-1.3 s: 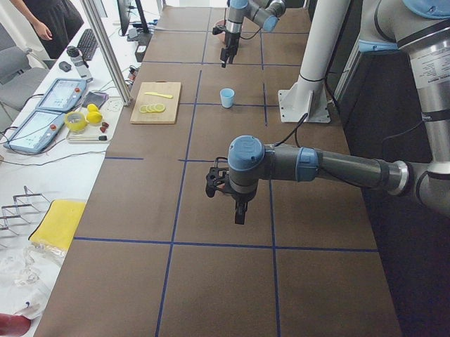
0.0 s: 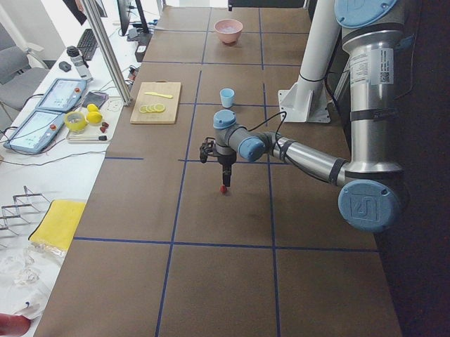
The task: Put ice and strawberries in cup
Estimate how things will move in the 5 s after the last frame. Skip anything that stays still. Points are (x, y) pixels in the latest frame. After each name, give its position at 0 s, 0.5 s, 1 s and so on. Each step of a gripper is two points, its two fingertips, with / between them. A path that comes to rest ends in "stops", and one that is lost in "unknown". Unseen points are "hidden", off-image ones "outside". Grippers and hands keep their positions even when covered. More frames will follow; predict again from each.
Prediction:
right gripper: (226, 187)/(227, 183) (224, 193)/(225, 188) (223, 196)/(223, 191) (223, 189)/(223, 186) (225, 159)/(226, 156) (227, 129)/(228, 127) (230, 106)/(231, 104) (232, 93)/(232, 91) (231, 94)/(231, 92) (229, 95)/(229, 93) (222, 113)/(222, 111)

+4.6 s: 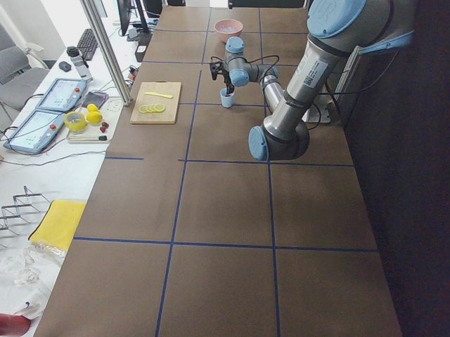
right gripper: (229, 95)/(229, 93) (220, 118)/(220, 115) (211, 140)/(212, 137) (212, 177)/(213, 174) (215, 220)/(216, 216) (220, 242)/(221, 238) (223, 246)/(226, 242) (223, 246)/(225, 242) (225, 247)/(227, 244) (225, 249)/(227, 245) (222, 251)/(224, 247)

